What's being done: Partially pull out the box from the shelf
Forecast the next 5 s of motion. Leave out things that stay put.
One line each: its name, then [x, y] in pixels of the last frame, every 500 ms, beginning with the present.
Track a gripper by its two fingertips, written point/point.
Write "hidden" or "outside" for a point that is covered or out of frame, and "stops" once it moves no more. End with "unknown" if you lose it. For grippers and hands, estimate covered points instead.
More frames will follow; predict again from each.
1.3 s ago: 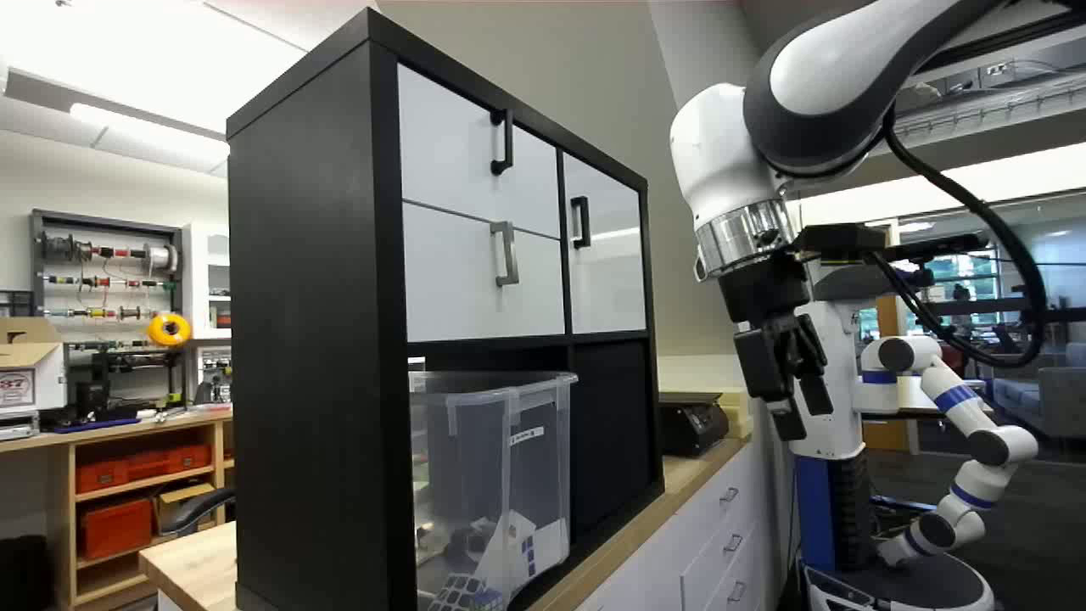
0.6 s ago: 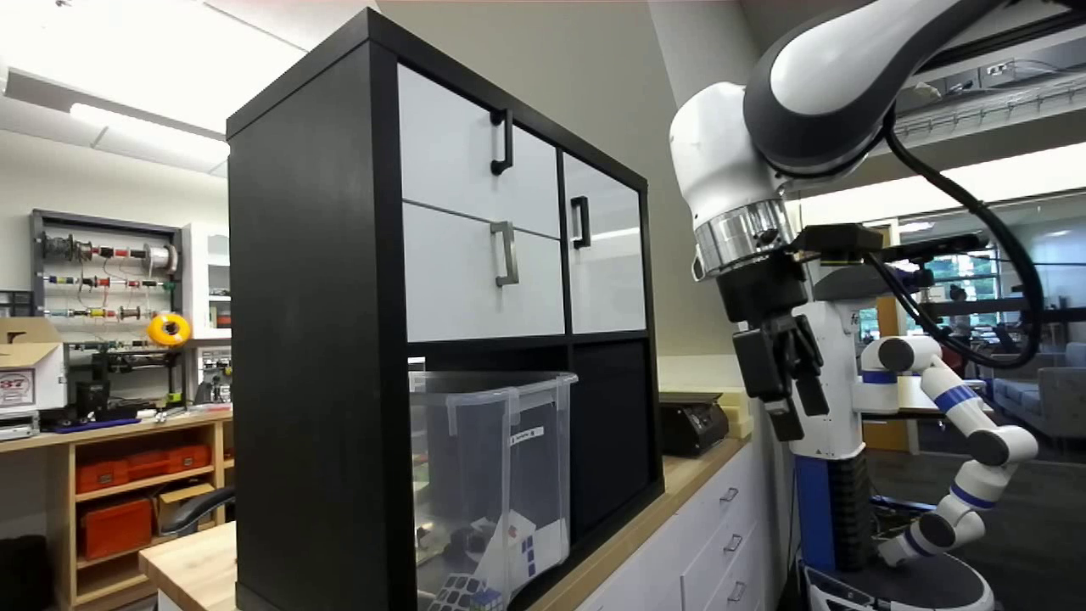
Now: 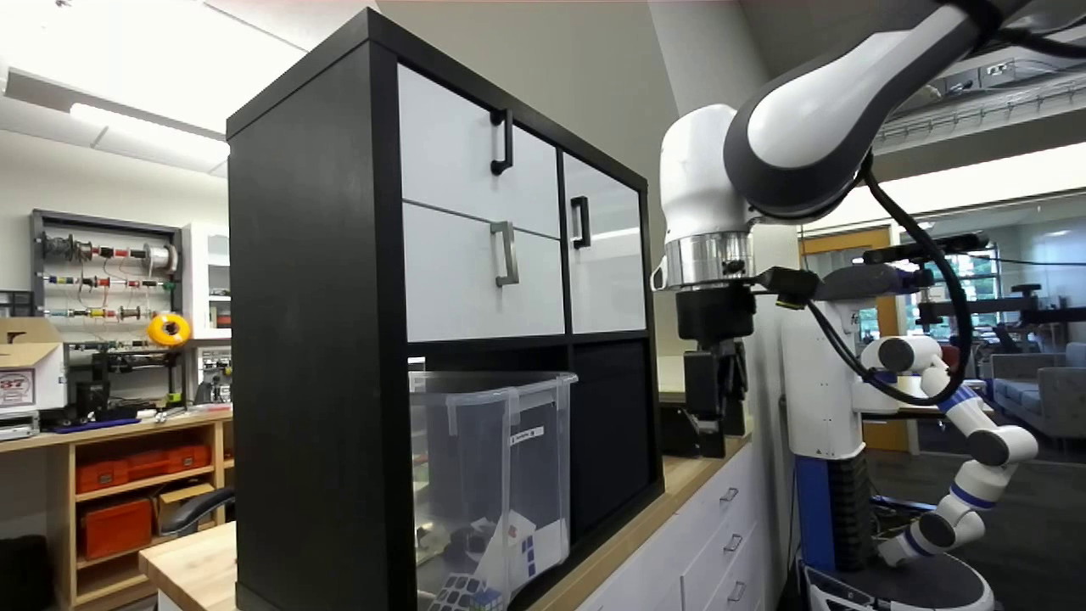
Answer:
gripper: [735, 434]/[716, 456] [659, 423]/[656, 446] [623, 410]/[624, 432] [611, 406]/[612, 429] [564, 377]/[573, 410] [542, 357]/[554, 395] [517, 368]/[532, 411] [493, 376]/[511, 422] [469, 402]/[486, 444] [460, 419]/[468, 440] [472, 432]/[477, 443]

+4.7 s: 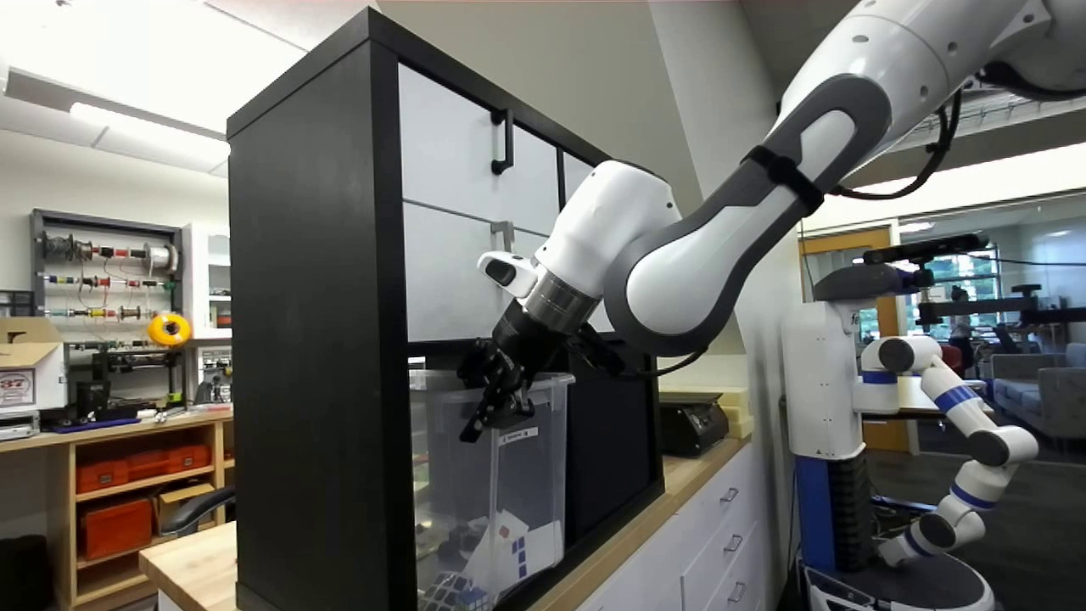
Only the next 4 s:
clear plastic box: [465, 487] [481, 490] [496, 493] [511, 496] [516, 496] stops
gripper: [461, 426]/[466, 439] [484, 433]/[489, 443] [532, 435]/[538, 445] [564, 438]/[571, 447] [595, 440]/[604, 450] [593, 399]/[619, 432] [591, 373]/[630, 422] [606, 359]/[644, 402] [636, 319]/[666, 345]

